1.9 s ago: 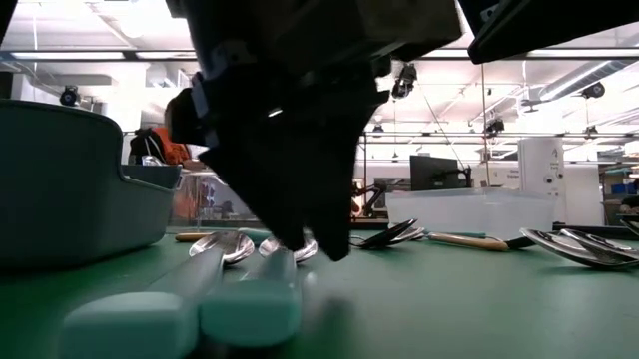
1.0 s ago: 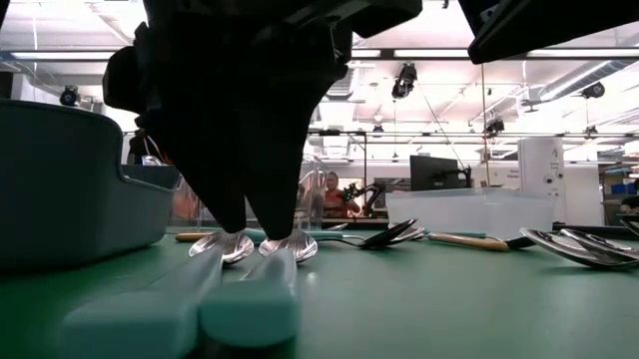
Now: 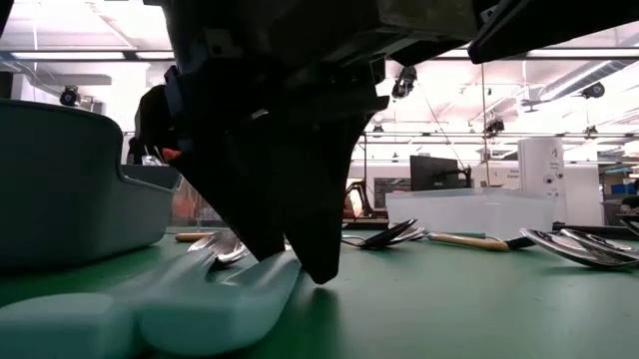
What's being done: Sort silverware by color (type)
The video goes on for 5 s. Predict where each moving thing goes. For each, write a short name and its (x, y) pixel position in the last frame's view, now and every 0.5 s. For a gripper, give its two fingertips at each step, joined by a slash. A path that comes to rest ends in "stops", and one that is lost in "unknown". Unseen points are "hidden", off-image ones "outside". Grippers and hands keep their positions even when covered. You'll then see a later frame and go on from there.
teal-handled spoon: (228, 297) (221, 297) (195, 287) (212, 245) (255, 240) (272, 287) stops
teal-handled spoon: (122, 299) (115, 298) (117, 278) (120, 263) (121, 259) stops
robot's left gripper: (285, 267)/(327, 277) (284, 268)/(325, 278) (305, 266)/(324, 271) (329, 247)/(332, 247) (323, 137)/(324, 137) (323, 25)/(323, 25) outside (456, 63)/(456, 63) (417, 114)/(417, 114) (388, 174)/(414, 171) (369, 232)/(419, 238)
robot's right gripper: (478, 60)/(473, 61) (478, 60)/(473, 61) (478, 60)/(473, 61) (478, 60)/(473, 61) (481, 67)/(476, 68) (482, 69)/(477, 70) (493, 60)/(488, 61) (576, 23)/(566, 26) (570, 18)/(561, 21) (560, 24)/(551, 27) (532, 30)/(526, 32)

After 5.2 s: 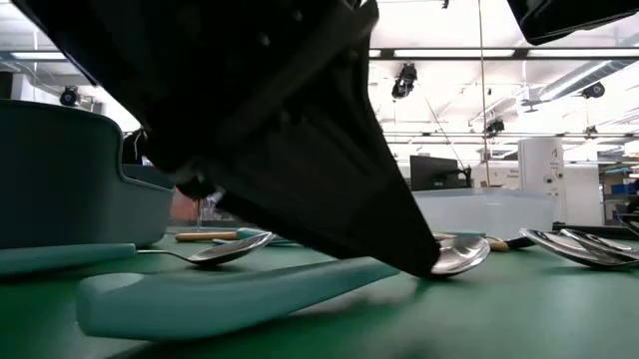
teal-handled spoon: (274, 287) (274, 287) (308, 267) (327, 211) (305, 15) (238, 10) (230, 38) (235, 78) (230, 99) (227, 120) (233, 143)
robot's left gripper: (382, 258)/(435, 263) (375, 276)/(417, 287) (380, 282)/(386, 284) (392, 215)/(397, 215) (349, 24)/(350, 20) (270, 14)/(270, 12) (247, 43)/(246, 42) (247, 82)/(246, 82) (244, 99)/(244, 100) (238, 137)/(237, 137) (234, 177)/(233, 178)
robot's right gripper: (532, 32)/(526, 35) (532, 32)/(526, 35) (532, 33)/(526, 35) (509, 32)/(504, 35) outside (378, 41)/(377, 43) (321, 50)/(321, 52) (333, 80)/(333, 81) (338, 88)/(338, 88) (338, 88)/(338, 88) (340, 95)/(340, 96)

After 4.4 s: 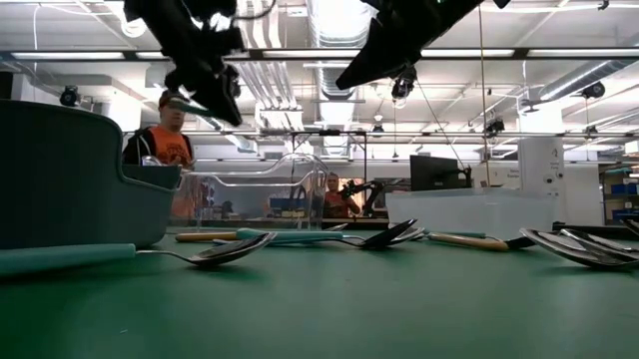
teal-handled spoon: (226, 116) (231, 139) (237, 161) (245, 169) (240, 174) (236, 172) (234, 165) (233, 164) (235, 170) (233, 169) (229, 147)
robot's left gripper: (239, 125)/(238, 125) (234, 172)/(232, 173) (245, 176)/(244, 176) (253, 171)/(251, 171) (245, 177)/(243, 177) (246, 177)/(244, 177) (246, 147)/(245, 147) (243, 168)/(242, 168) stops
robot's right gripper: (338, 88)/(338, 88) (339, 93)/(339, 94) (340, 96)/(340, 96) (341, 98)/(341, 99) stops

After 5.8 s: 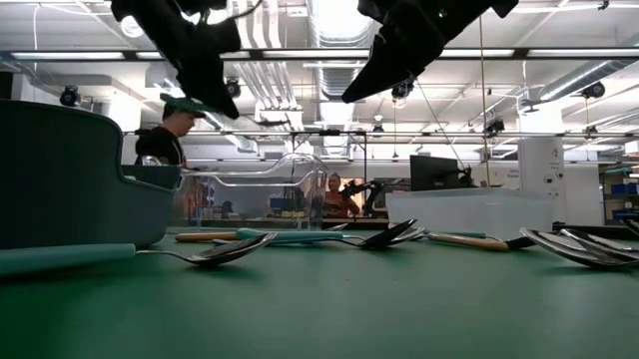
teal-handled spoon: (224, 113) (154, 49) (82, 75) hidden hidden hidden hidden hidden hidden hidden hidden
robot's left gripper: (235, 117)/(235, 116) (171, 48)/(172, 44) (73, 76)/(76, 71) (2, 116)/(6, 114) (36, 138)/(41, 136) (56, 156)/(62, 155) (63, 156)/(70, 155) (67, 148)/(75, 146) (157, 94)/(158, 92) outside outside
robot's right gripper: (343, 102)/(343, 102) (344, 102)/(344, 103) (343, 102)/(343, 102) (343, 102)/(343, 102) (344, 102)/(343, 103) (345, 105)/(345, 105) (345, 105)/(345, 105) (345, 105)/(345, 105) (346, 106)/(347, 107) (357, 98)/(358, 100) (365, 94)/(367, 96)

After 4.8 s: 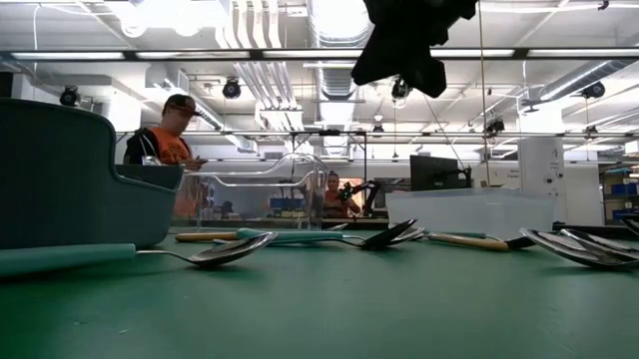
wooden-handled fork: (447, 238) (447, 238) (447, 238) (447, 238) (447, 238) (446, 238) (445, 238) (443, 238) (420, 196) (382, 125) (302, 58)
robot's left gripper: outside outside (248, 23)/(248, 23) (246, 27)/(246, 27) (246, 27)/(246, 27) (246, 27)/(246, 27) (246, 27)/(246, 27) (246, 27)/(246, 27) (246, 27)/(246, 27) (238, 10)/(238, 10) outside
robot's right gripper: (354, 81)/(355, 84) (411, 156)/(413, 158) (439, 225)/(441, 225) (438, 226)/(440, 226) (420, 225)/(435, 224) (417, 224)/(432, 223) (425, 245)/(440, 243) (430, 253)/(437, 252) (411, 225)/(414, 225) (392, 139)/(395, 140) (287, 45)/(289, 47)

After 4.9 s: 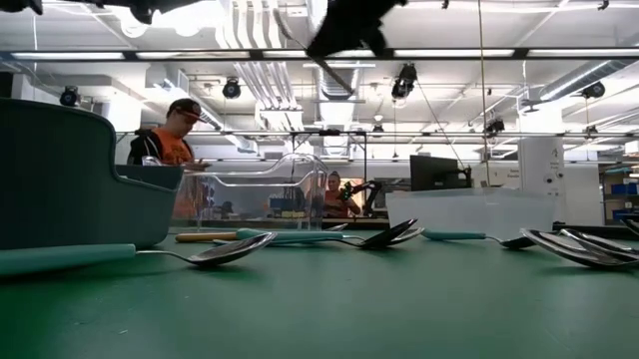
wooden-handled fork: (313, 56) (255, 66) (243, 126) (257, 163) (263, 177) (262, 176) (260, 173) (259, 173) (258, 172) (258, 173) (248, 183)
robot's left gripper: outside outside outside outside outside (213, 64)/(215, 61) (218, 110)/(227, 107) (227, 129)/(236, 127) (230, 132)/(231, 132) (231, 132)/(231, 132) (224, 141)/(224, 141)
robot's right gripper: (304, 55)/(306, 57) (251, 68)/(253, 69) (240, 129)/(242, 129) (253, 173)/(255, 173) (260, 181)/(261, 181) (260, 177)/(262, 177) (257, 171)/(259, 171) (254, 168)/(255, 167) (254, 167)/(255, 167) (251, 167)/(256, 167) (261, 132)/(269, 134)

